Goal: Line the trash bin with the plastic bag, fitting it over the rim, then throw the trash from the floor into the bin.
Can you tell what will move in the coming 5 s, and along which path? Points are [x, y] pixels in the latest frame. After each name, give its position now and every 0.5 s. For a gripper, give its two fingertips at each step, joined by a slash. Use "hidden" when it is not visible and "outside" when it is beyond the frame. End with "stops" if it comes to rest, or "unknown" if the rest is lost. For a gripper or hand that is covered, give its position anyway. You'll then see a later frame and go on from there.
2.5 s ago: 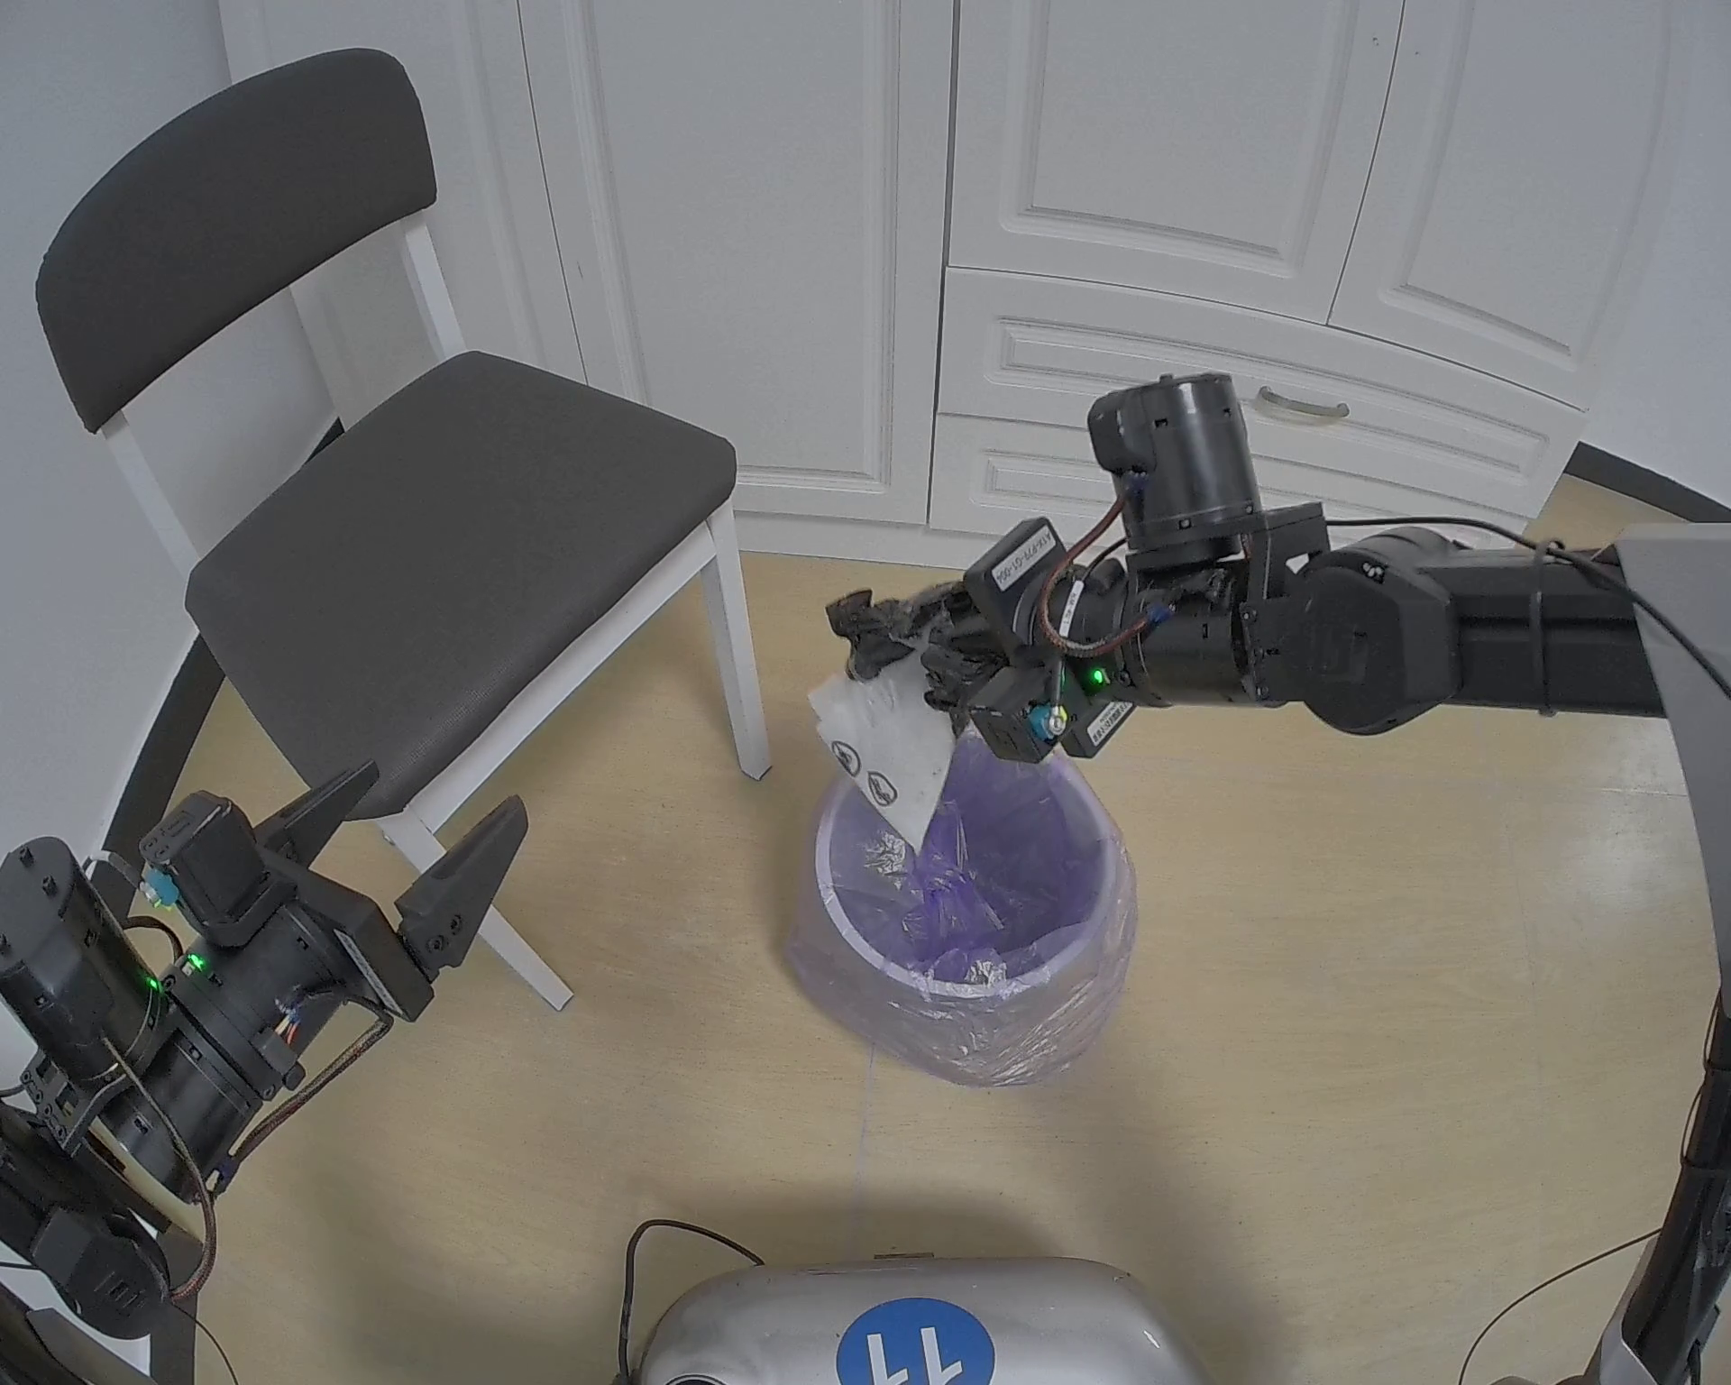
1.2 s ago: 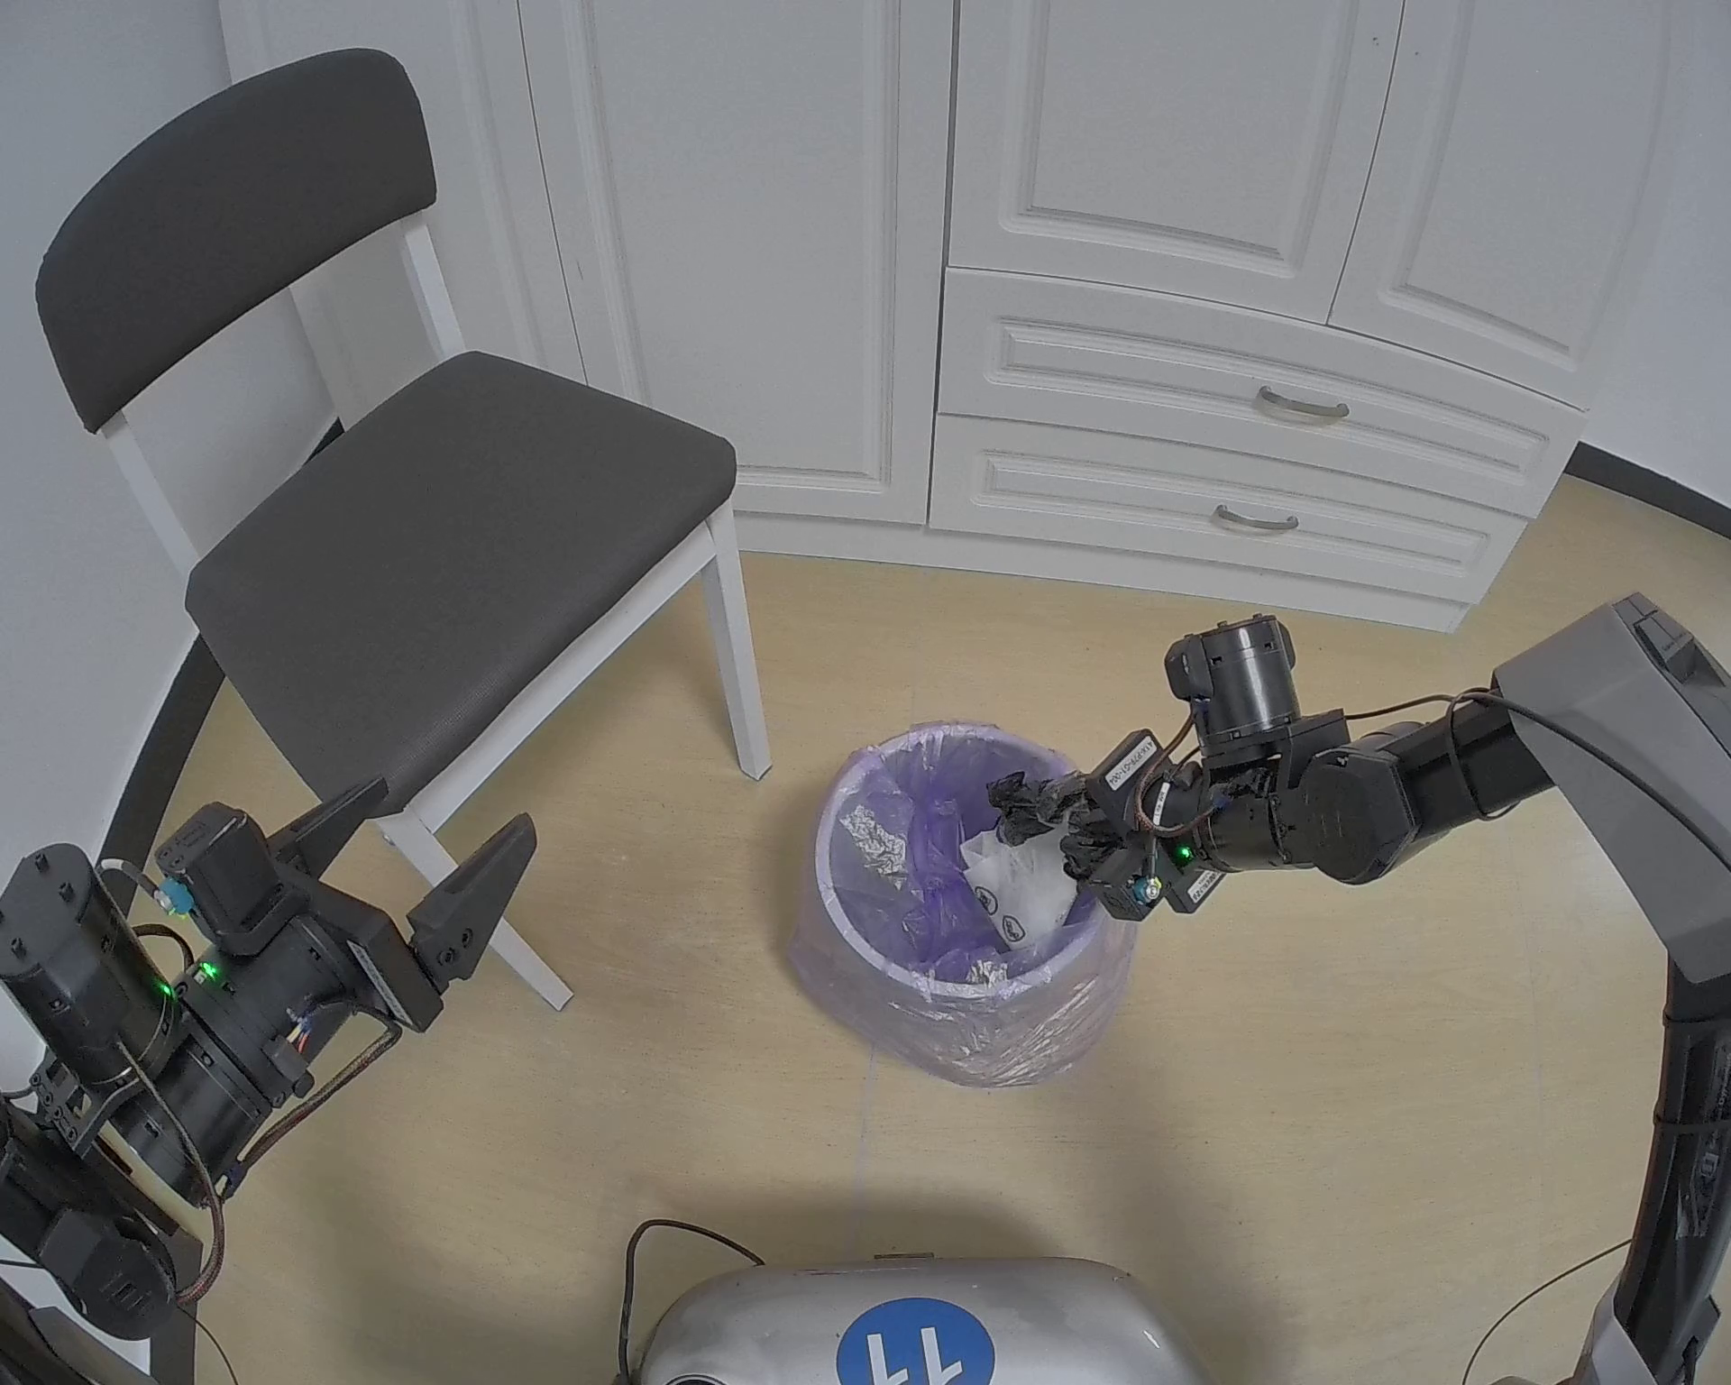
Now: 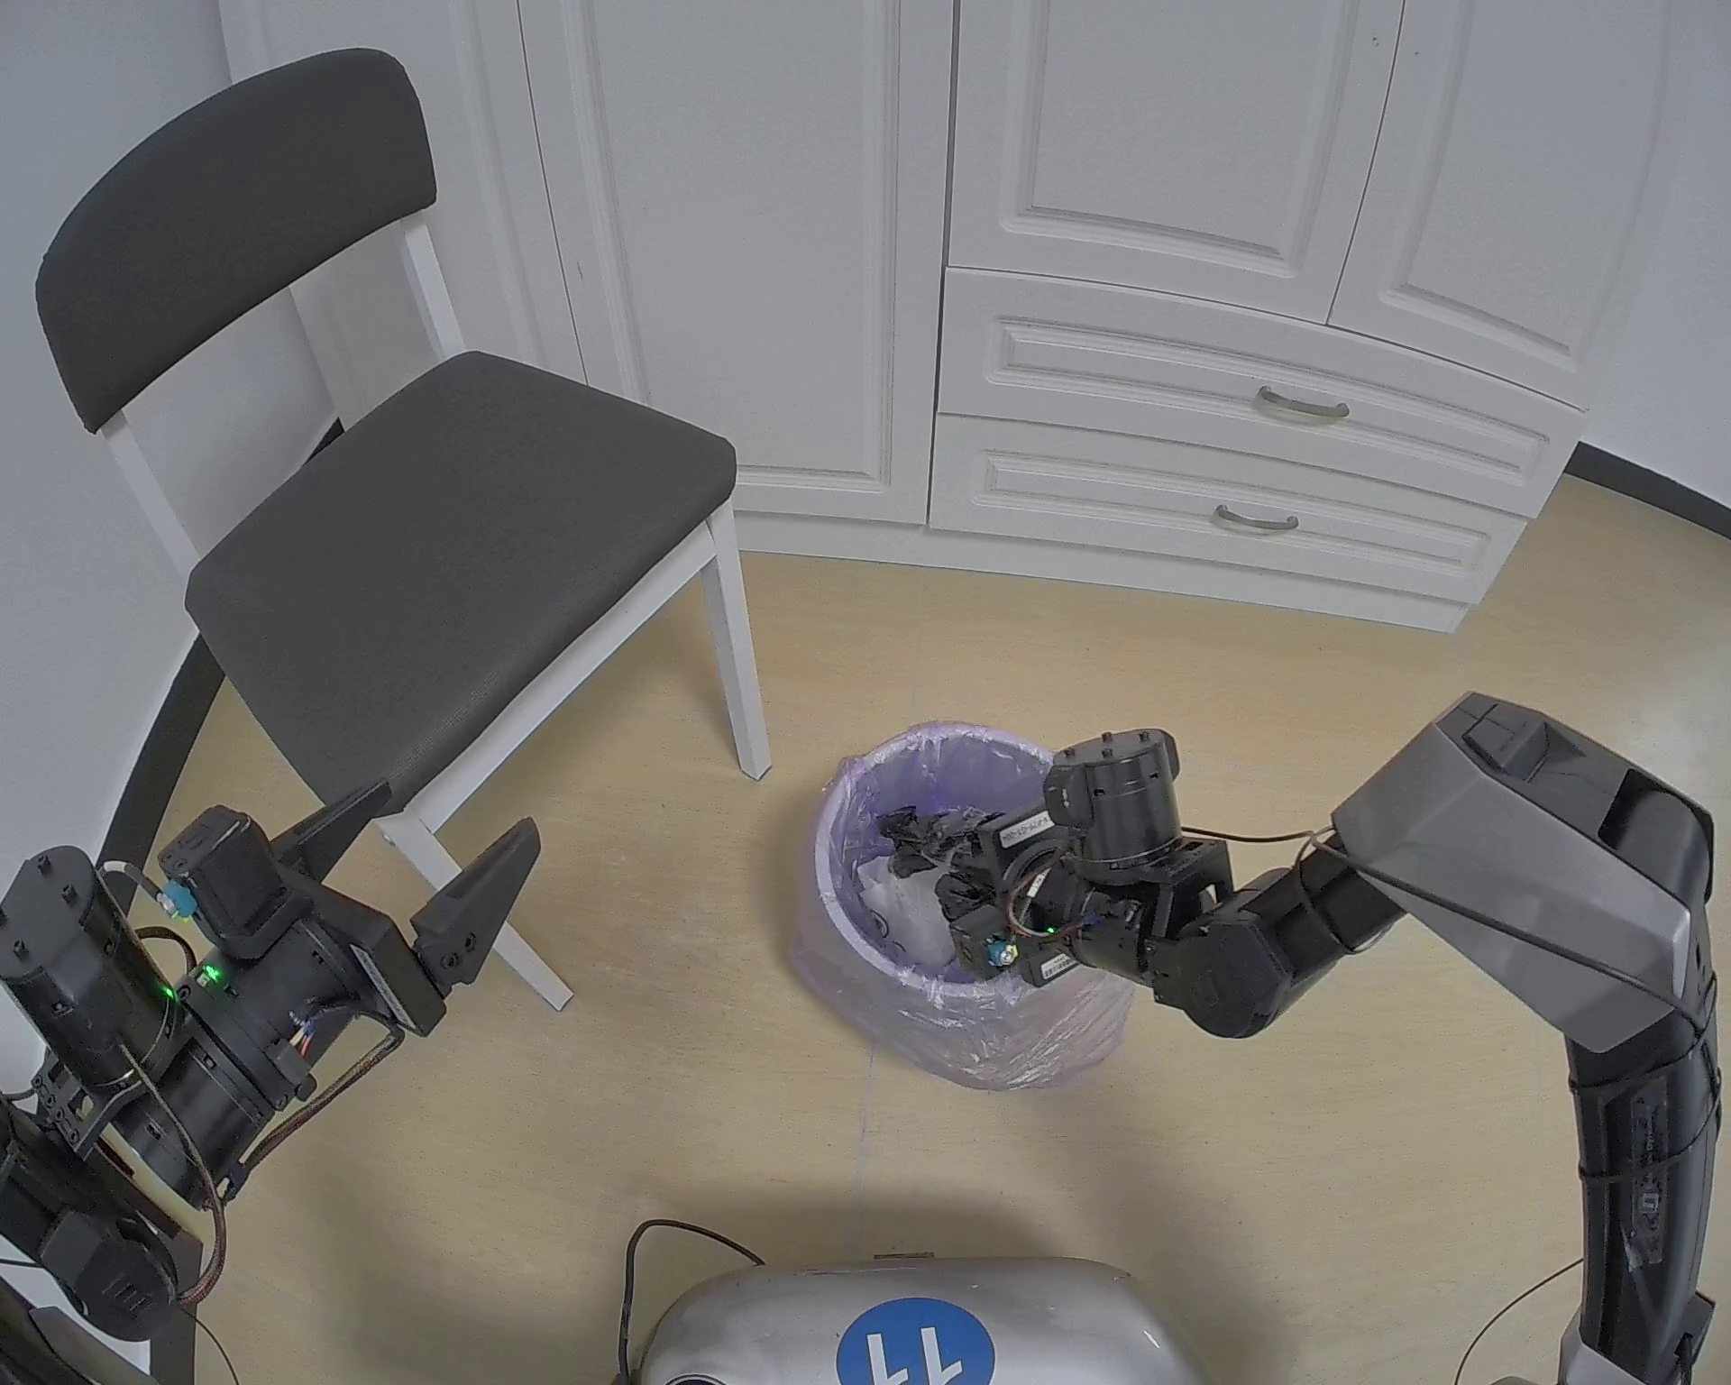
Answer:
white crumpled paper: [912, 906] [964, 900] [968, 870] [956, 833] [962, 904] [951, 912] [925, 913] [897, 911] [920, 894] [971, 909] [965, 926]
black crumpled plastic bag: [941, 849] [999, 839] [1007, 807] [996, 768] [1011, 869] [988, 859] [943, 854] [898, 857] [944, 839] [1000, 848] [995, 879]
robot's left gripper: [383, 789]/[524, 829] [389, 798]/[531, 839] [394, 812]/[535, 855] [396, 816]/[537, 858] [395, 810]/[536, 852] [392, 805]/[533, 846] [391, 804]/[532, 844] [393, 809]/[534, 849] [395, 811]/[536, 853] [397, 815]/[538, 857] [406, 827]/[547, 868]
robot's right gripper: [977, 875]/[975, 867] [1047, 844]/[1046, 836] [1041, 872]/[1039, 865] [1013, 770]/[1013, 763] [1030, 917]/[1029, 910] [1012, 861]/[1010, 854] [945, 851]/[944, 844] [907, 873]/[906, 865] [988, 880]/[986, 872] [1024, 873]/[1023, 864] [1005, 904]/[1003, 897]

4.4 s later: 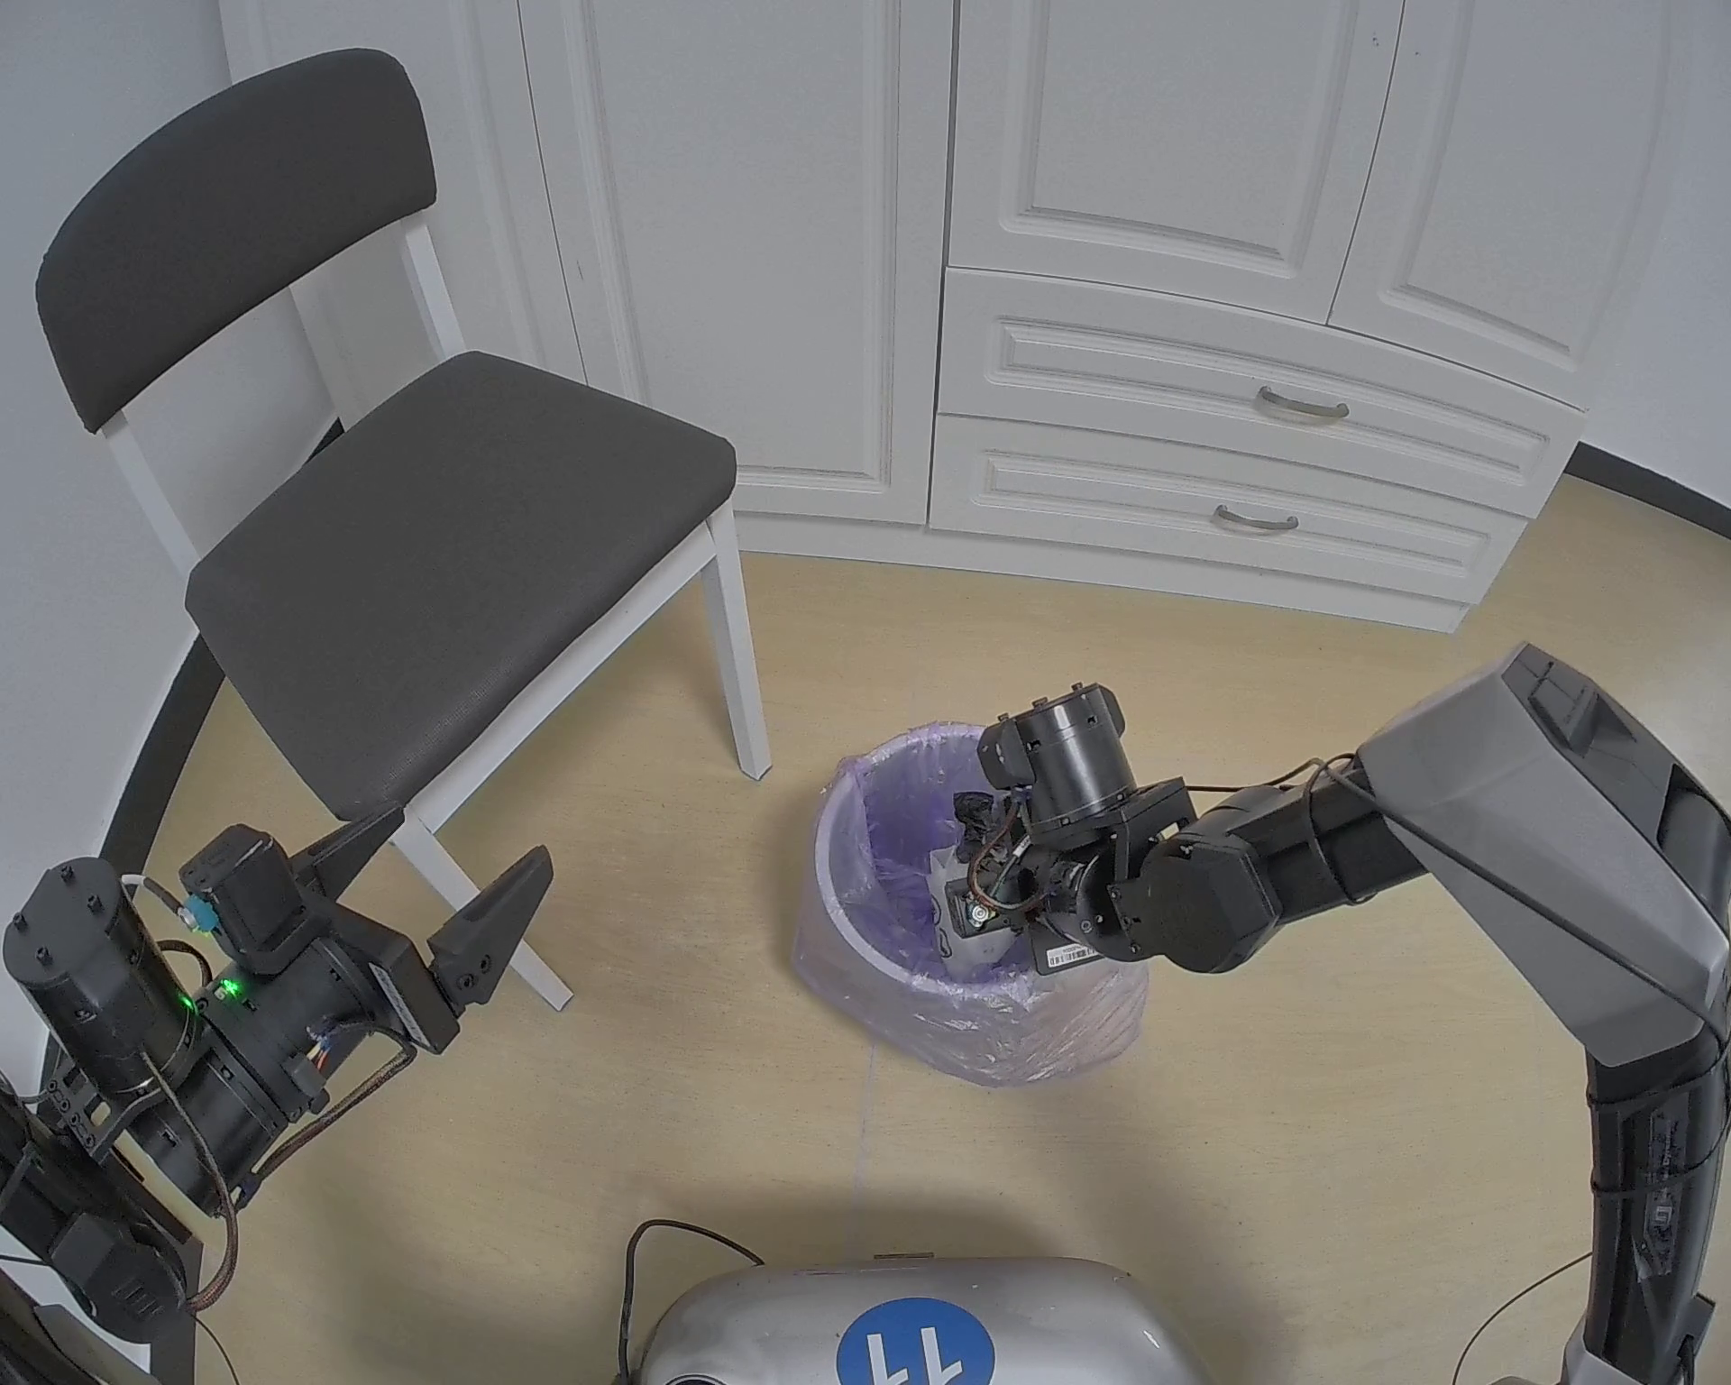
white crumpled paper: [971, 906] [968, 925] [955, 924] [944, 920] [930, 918] [929, 919] [935, 922] stops
black crumpled plastic bag: [1001, 844] [998, 876] [984, 874] [970, 870] [955, 869] [957, 873] [971, 880] [969, 884] [978, 882] [992, 881] [1012, 887]
robot's right gripper: [1027, 869]/[1025, 861] [1006, 900]/[1004, 892] [994, 896]/[993, 888] [965, 838]/[964, 830] [938, 811]/[938, 803] [988, 877]/[986, 870] [977, 877]/[975, 870] [970, 890]/[967, 883] [972, 919]/[945, 818] [971, 873]/[941, 746] [1019, 877]/[990, 749]

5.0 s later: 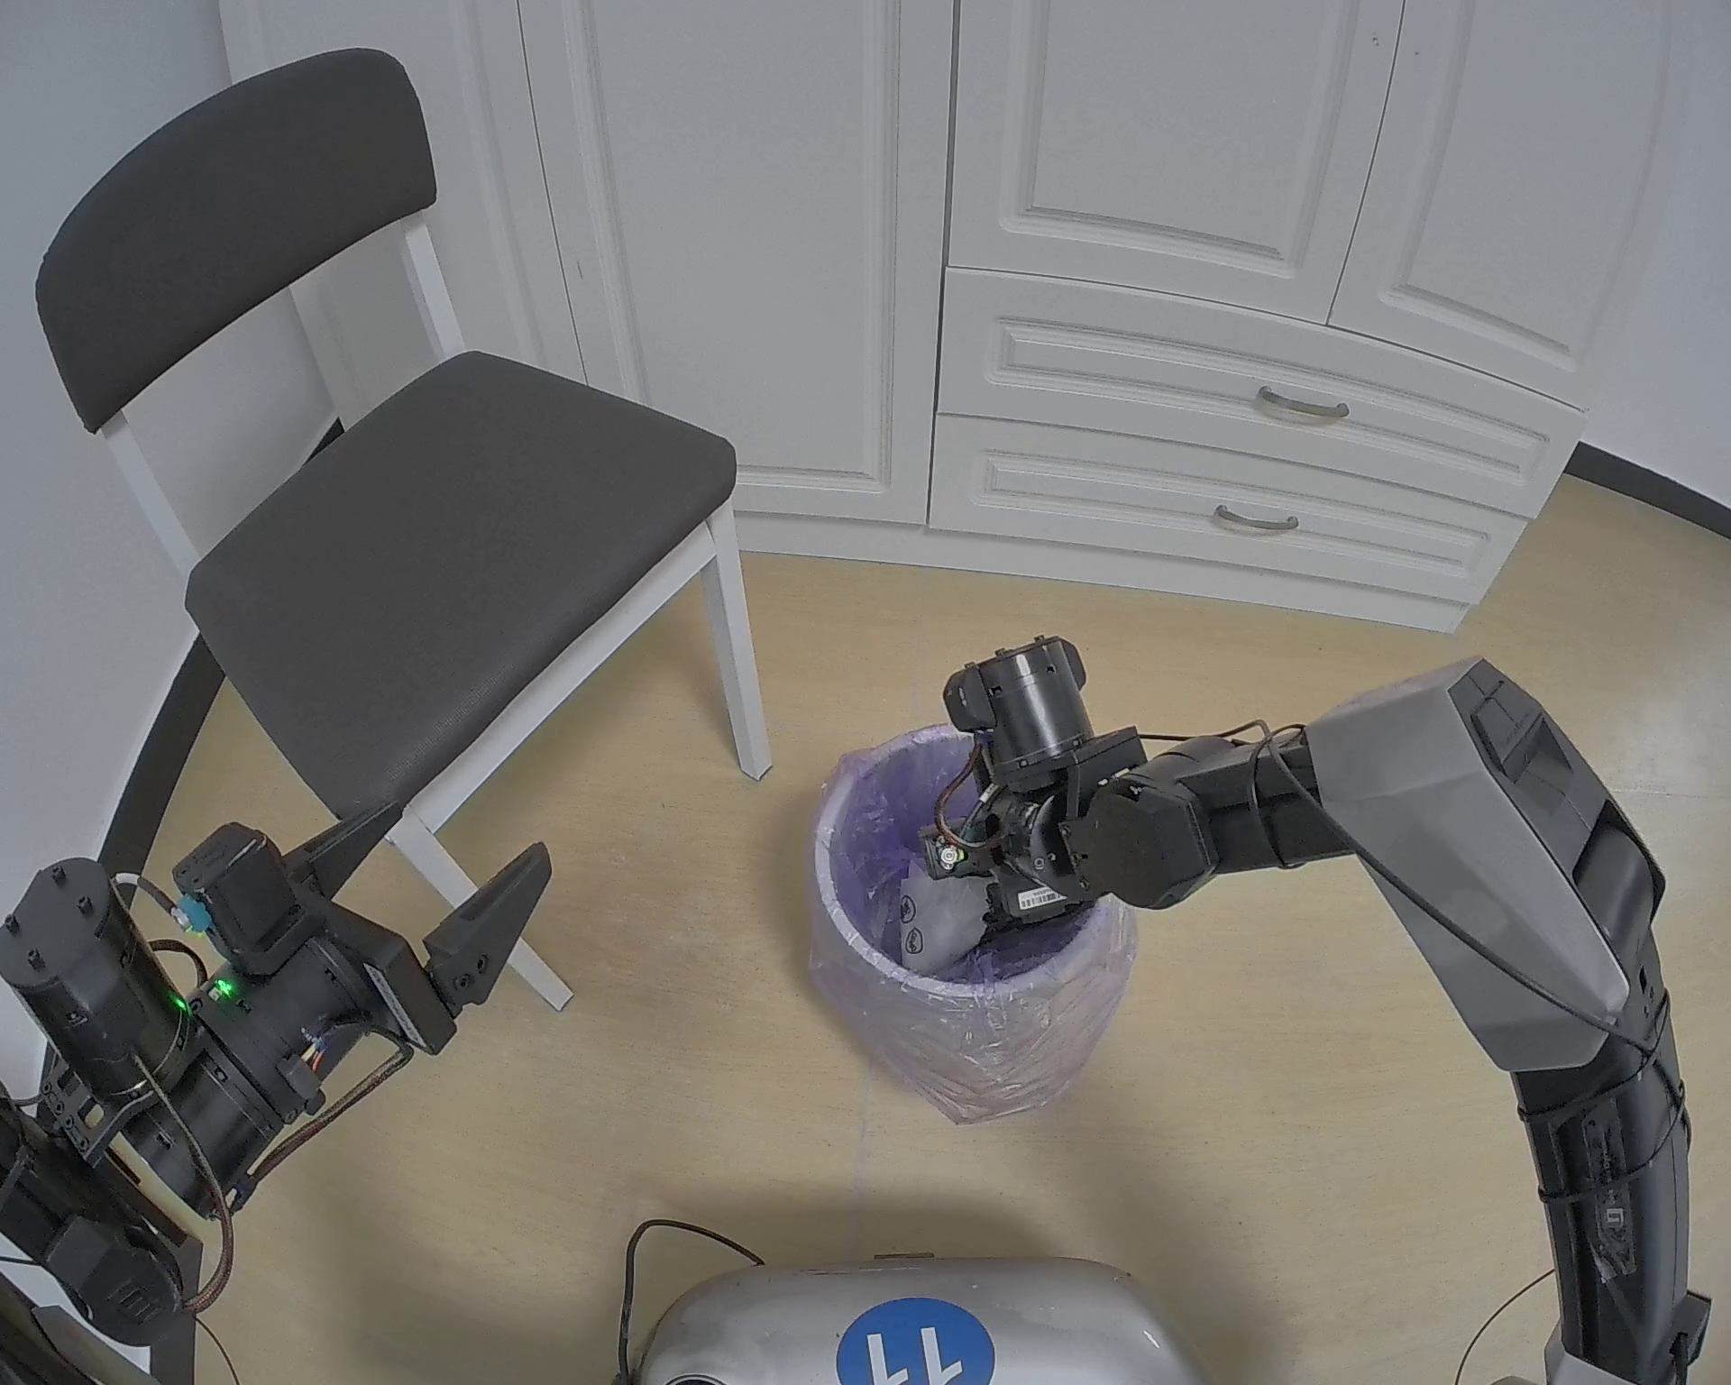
robot's left gripper: [394, 810]/[536, 853] [399, 817]/[540, 860] [401, 823]/[542, 865] [401, 822]/[542, 865] [401, 823]/[542, 865] [402, 824]/[542, 866] [400, 821]/[542, 864] [397, 826]/[538, 870] [369, 856]/[511, 888] [236, 725]/[379, 740] [102, 563]/[233, 537]
robot's right gripper: [1019, 877]/[990, 749] [1024, 898]/[997, 778] [975, 911]/[951, 796] [1028, 858]/[1007, 737] [1064, 896]/[1039, 777] [1000, 905]/[981, 792] [959, 840]/[962, 716] [1074, 841]/[1126, 702] [1248, 703]/[1386, 683] [1517, 572]/[1634, 592] [1577, 503]/[1693, 523]

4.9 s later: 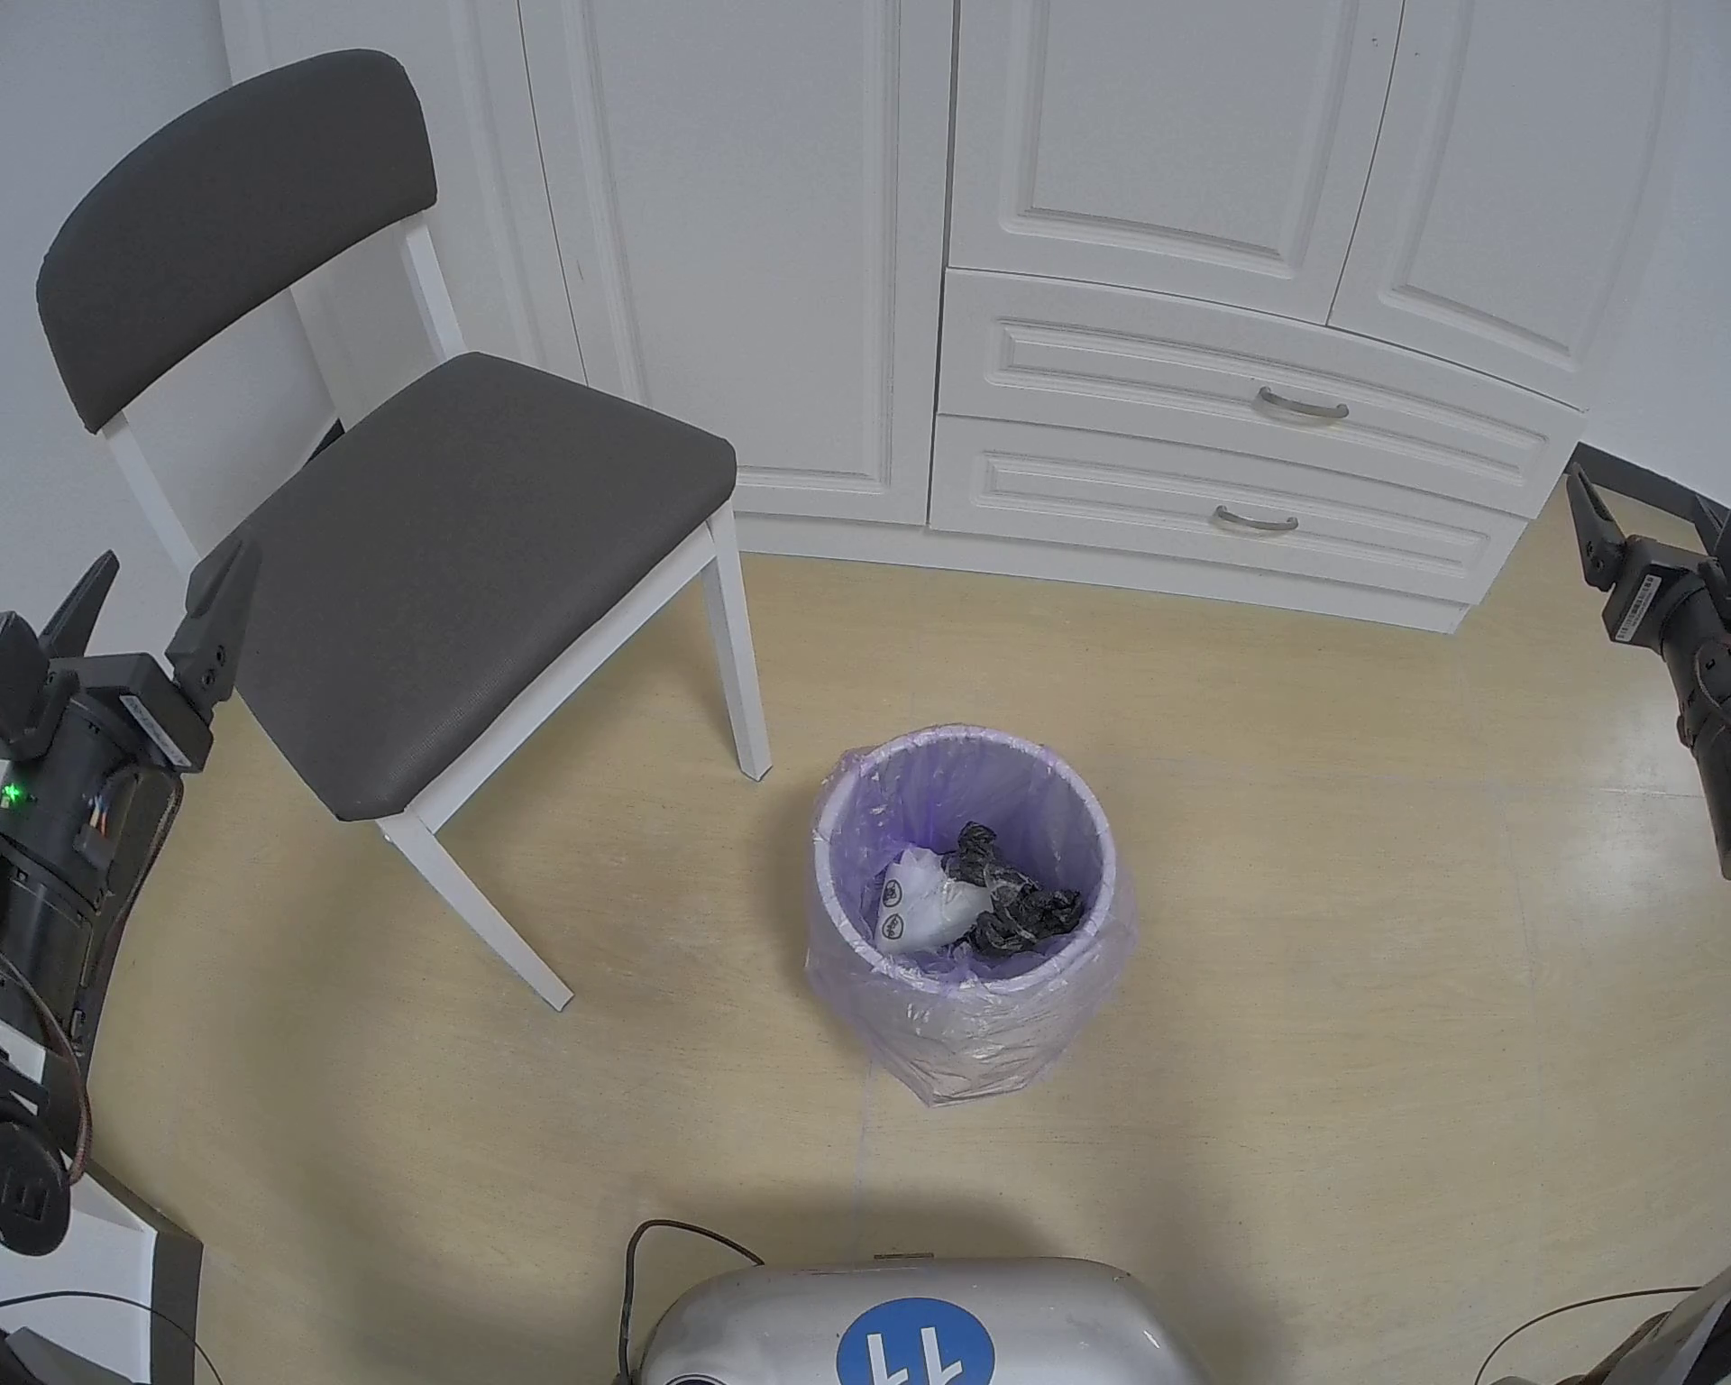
robot's left gripper: [108, 562]/[240, 537] [21, 589]/[138, 556] outside outside outside outside outside outside [6, 1143]/[95, 1146] [34, 1149]/[133, 1171] [52, 1149]/[169, 1199]
robot's right gripper: [1580, 477]/[1695, 507] [1717, 489]/outside outside outside outside outside outside outside outside outside outside

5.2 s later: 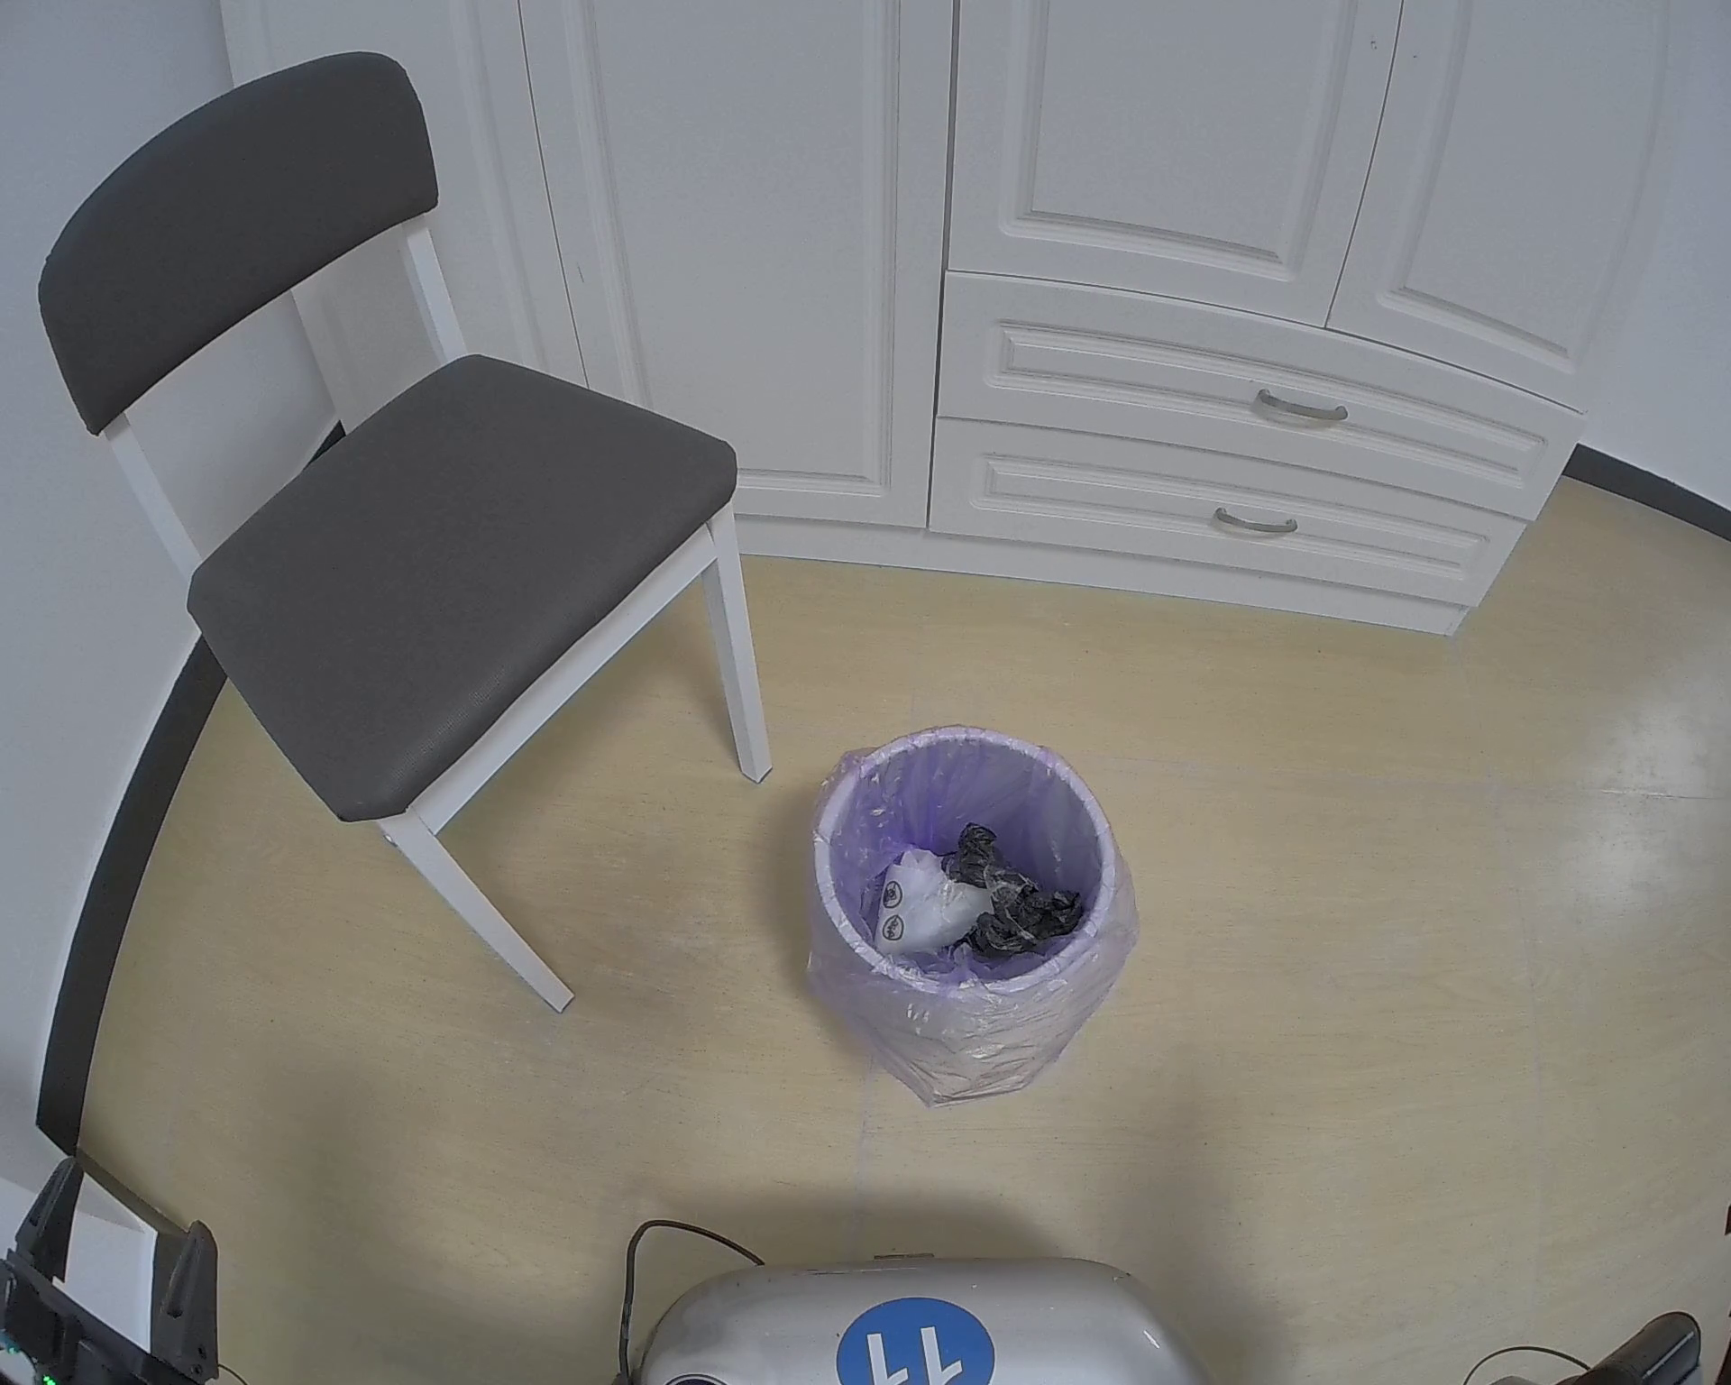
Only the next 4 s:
robot's right gripper: outside [1671, 1121]/outside [1653, 1136]/outside [1636, 1153]/outside [1633, 1156]/outside [1612, 1178]/[1707, 1114] stops

